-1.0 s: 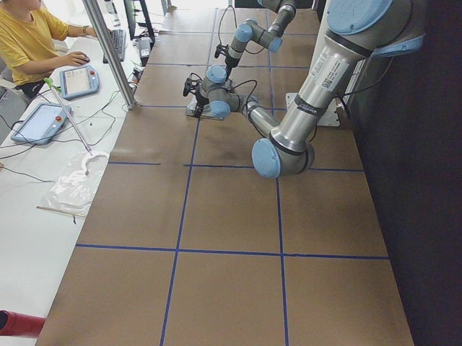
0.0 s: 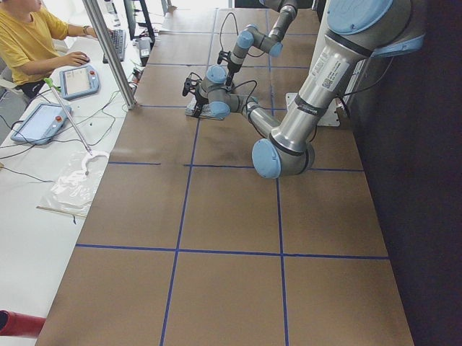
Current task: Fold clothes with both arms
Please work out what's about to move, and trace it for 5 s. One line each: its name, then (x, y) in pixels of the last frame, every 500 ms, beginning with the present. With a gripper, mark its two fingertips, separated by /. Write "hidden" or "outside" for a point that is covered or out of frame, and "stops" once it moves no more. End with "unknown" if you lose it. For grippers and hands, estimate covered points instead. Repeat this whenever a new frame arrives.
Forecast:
robot's left gripper: (194, 116)/(198, 102) (194, 117)/(198, 103) (194, 117)/(198, 103) (196, 117)/(200, 103) (194, 118)/(202, 105) (180, 153)/(195, 142) (190, 203)/(201, 184) (203, 243)/(210, 218) (207, 251)/(213, 225) (204, 251)/(211, 226) (203, 252)/(211, 226)
robot's right gripper: (226, 91)/(228, 81) (225, 94)/(227, 84) (225, 87)/(227, 78) (221, 70)/(222, 61) (212, 42)/(210, 33) (224, 17)/(220, 10) (240, 13)/(238, 6) stops

